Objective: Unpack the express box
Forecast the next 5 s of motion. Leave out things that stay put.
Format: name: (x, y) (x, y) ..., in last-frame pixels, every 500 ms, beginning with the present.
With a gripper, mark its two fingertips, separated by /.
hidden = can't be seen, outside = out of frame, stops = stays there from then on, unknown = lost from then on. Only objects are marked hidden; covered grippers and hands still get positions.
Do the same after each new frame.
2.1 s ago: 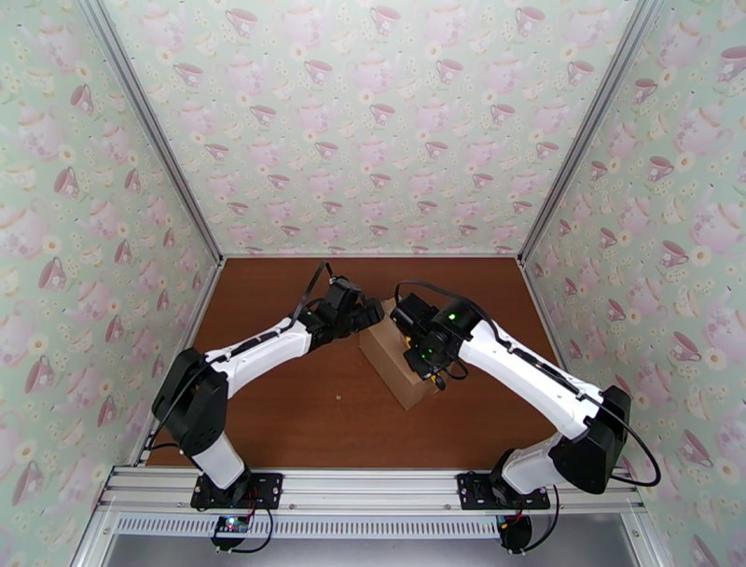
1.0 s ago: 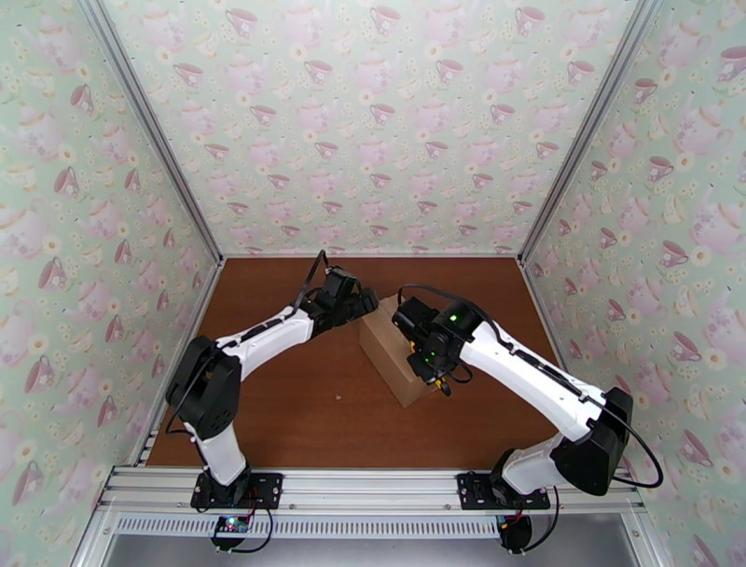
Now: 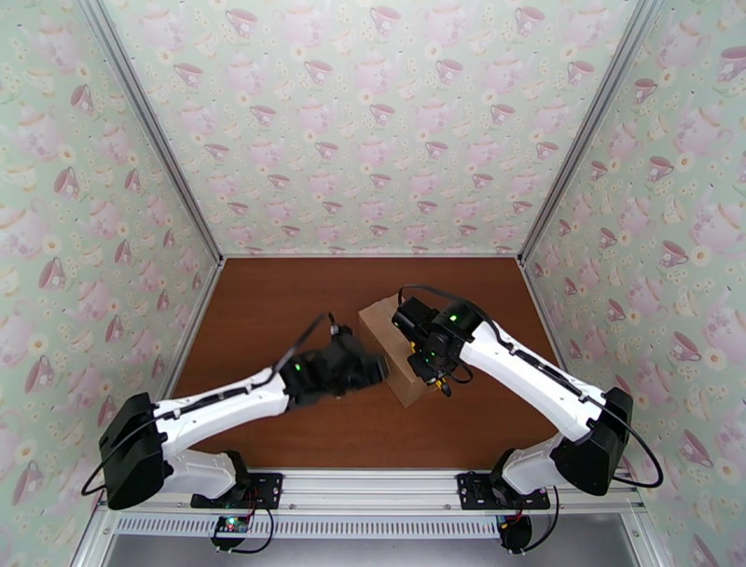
brown cardboard box: (400, 349) (400, 349) (401, 348) (402, 347) (404, 346) (404, 345) (413, 343) (419, 339) stops
yellow and black utility knife: (425, 365) (425, 365) (426, 365) (427, 365) (428, 365) (429, 365) (430, 365) (429, 359) (405, 348) (377, 341) (356, 335)
left gripper: (387, 366)/(386, 371) (400, 395)/(399, 400) (409, 403)/(409, 408) (417, 411)/(420, 417) (428, 416)/(432, 421) (428, 405)/(432, 409) (417, 387)/(421, 390) (407, 369)/(412, 373) (373, 349)/(380, 354) (350, 327)/(359, 335) (345, 304)/(357, 315)
right gripper: (431, 381)/(438, 377) (431, 381)/(438, 377) (432, 381)/(439, 377) (433, 381)/(440, 377) (434, 381)/(441, 377) (435, 381)/(442, 377) (435, 381)/(442, 377) (433, 375)/(440, 370) (407, 361)/(413, 357) (377, 352)/(384, 351) (356, 345)/(362, 350)

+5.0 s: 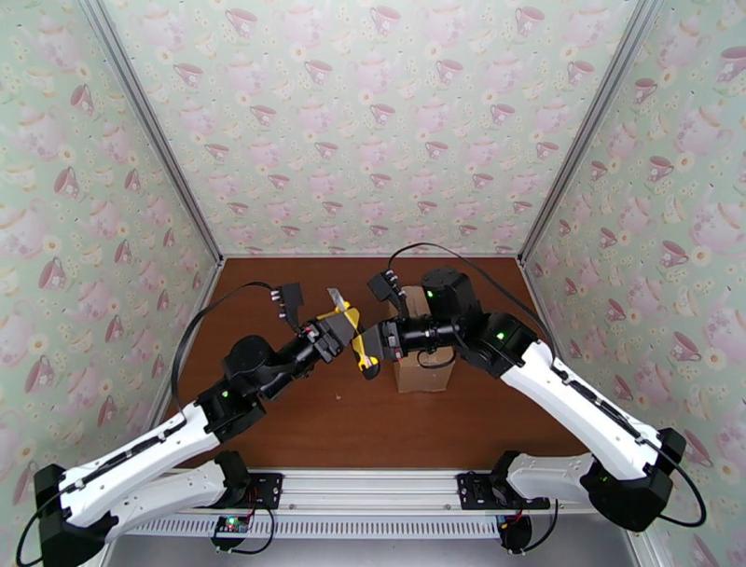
yellow and black utility knife: (356, 335) (355, 330) (344, 324) (352, 297) (361, 270) (367, 252) (370, 251) (372, 249) (401, 260) (437, 274) (445, 287)
left gripper: (345, 304)/(357, 315) (348, 300)/(354, 307) (335, 295)/(342, 302) (338, 270)/(346, 273) (342, 244)/(350, 245) (342, 231)/(356, 229) (339, 238)/(366, 232) (335, 245)/(376, 235) (346, 251)/(373, 246) (361, 257)/(366, 260) (380, 263)/(381, 268)
right gripper: (356, 345)/(362, 350) (354, 341)/(360, 346) (351, 341)/(353, 348) (363, 312)/(368, 312) (375, 283)/(383, 277) (384, 265)/(393, 254) (388, 261)/(396, 249) (392, 257)/(399, 245) (412, 266)/(419, 255) (436, 278)/(443, 270) (441, 290)/(449, 285)

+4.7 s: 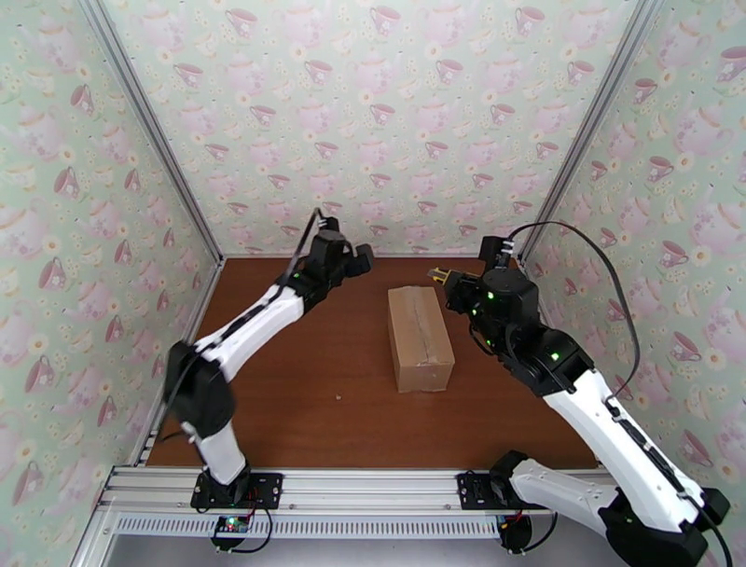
brown cardboard box: (420, 338) (420, 338) (418, 339) (405, 344) (397, 346) stops
yellow and black utility knife: (450, 280) (442, 292) (433, 299) (423, 304) (418, 309) (413, 316) (405, 324) (401, 323) (399, 323) (398, 325) (395, 328)
left gripper: (372, 254)/(373, 259) (386, 268)/(386, 273) (380, 272)/(380, 277) (367, 271)/(367, 276) (368, 283)/(368, 288) (374, 300)/(374, 304) stops
right gripper: (445, 283)/(452, 277) (439, 294)/(446, 290) (430, 302)/(438, 299) (419, 307)/(427, 303) (414, 313)/(421, 307) (410, 321)/(417, 314) (401, 329)/(408, 322) (398, 328)/(405, 322) (395, 329)/(402, 323) (394, 331)/(401, 325) (391, 334)/(398, 328)

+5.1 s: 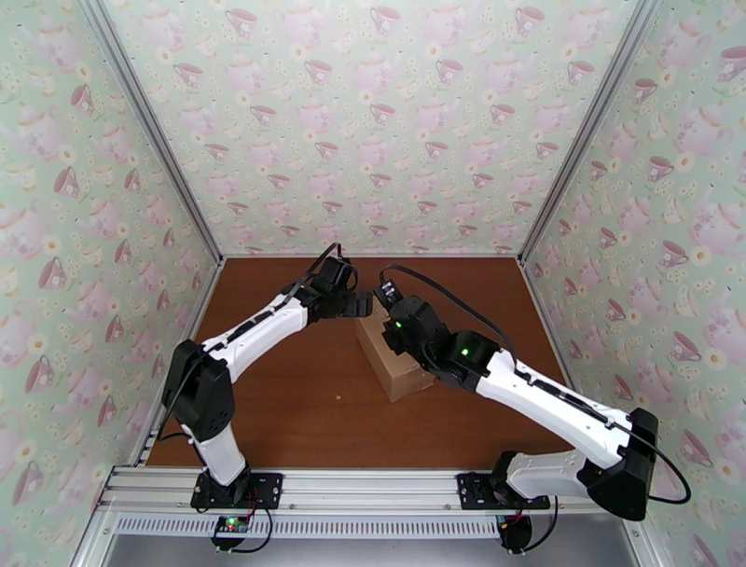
yellow and black utility knife: (394, 329) (394, 329) (394, 329) (399, 332) (403, 336) (408, 341) (413, 345) (416, 349) (422, 354) (429, 358) (435, 361)
left gripper: (373, 304)/(373, 309) (381, 304)/(381, 309) (386, 300)/(386, 304) stops
right gripper: (390, 335)/(397, 329) (390, 335)/(397, 329) (390, 335)/(397, 329) (395, 338)/(402, 332) (400, 342)/(407, 336) (404, 346)/(411, 341) (409, 351)/(416, 345) (413, 355)/(420, 349) (418, 359)/(425, 354) (426, 363)/(433, 357) (431, 367)/(438, 360)

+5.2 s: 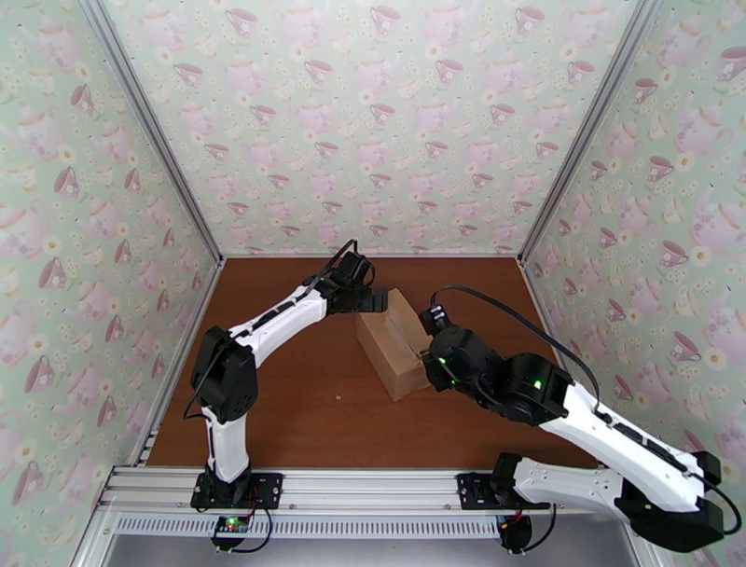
brown cardboard box: (396, 344) (396, 344) (394, 339) (390, 324) stops
yellow and black utility knife: (436, 362) (437, 363) (440, 366) (443, 370) (439, 350) (467, 319) (470, 315) (471, 319) (472, 326) stops
left gripper: (388, 300)/(388, 304) (388, 300)/(388, 304) (383, 297)/(383, 301) (369, 286)/(369, 291) (358, 280)/(358, 285) (346, 291)/(346, 296) (337, 299)/(337, 304) (332, 301)/(332, 305) (326, 302)/(326, 307) (342, 323)/(342, 328) (350, 317)/(350, 322)
right gripper: (432, 367)/(439, 360) (434, 369)/(441, 362) (436, 372)/(443, 365) (440, 376)/(447, 370) (438, 358)/(445, 352) (459, 326)/(466, 319) (459, 321)/(465, 314) (459, 323)/(464, 315) (455, 323)/(462, 309) (436, 277)/(435, 267) (416, 303)/(416, 299)

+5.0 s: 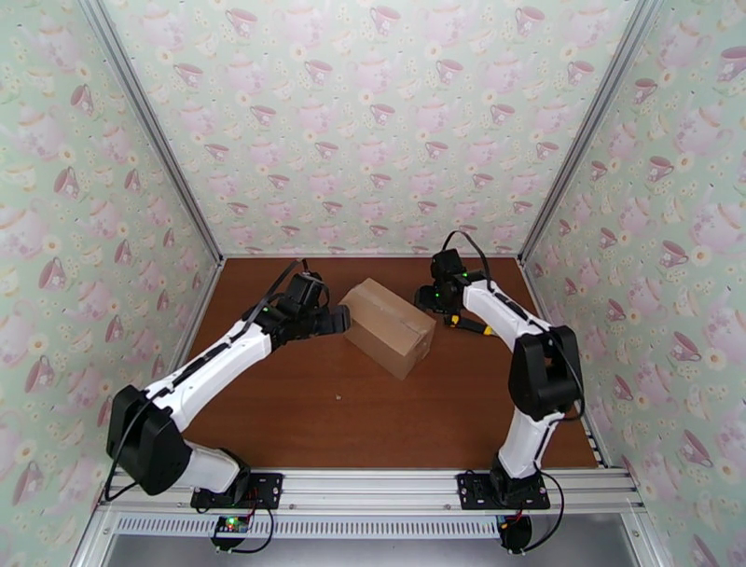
brown cardboard box: (387, 328) (380, 341) (375, 346) (376, 346) (376, 346) (376, 346) (376, 346) (377, 345) (382, 344) (373, 345) (372, 348)
left gripper: (350, 317)/(350, 322) (353, 315)/(353, 320) (357, 322)/(357, 326) (360, 326)/(360, 330) (359, 326)/(359, 331) (359, 327)/(359, 331) (358, 327)/(358, 332) (357, 328)/(357, 332) (357, 328)/(357, 332) (356, 321)/(356, 326) (379, 321)/(378, 326)
right gripper: (416, 303)/(416, 299) (405, 318)/(405, 314) (397, 329)/(397, 324) (373, 336)/(372, 331) (372, 346)/(374, 344) (374, 351)/(378, 349) (386, 347)/(389, 345) (400, 341)/(403, 339) (408, 335)/(408, 330) (402, 340)/(402, 335) (403, 343)/(403, 338)

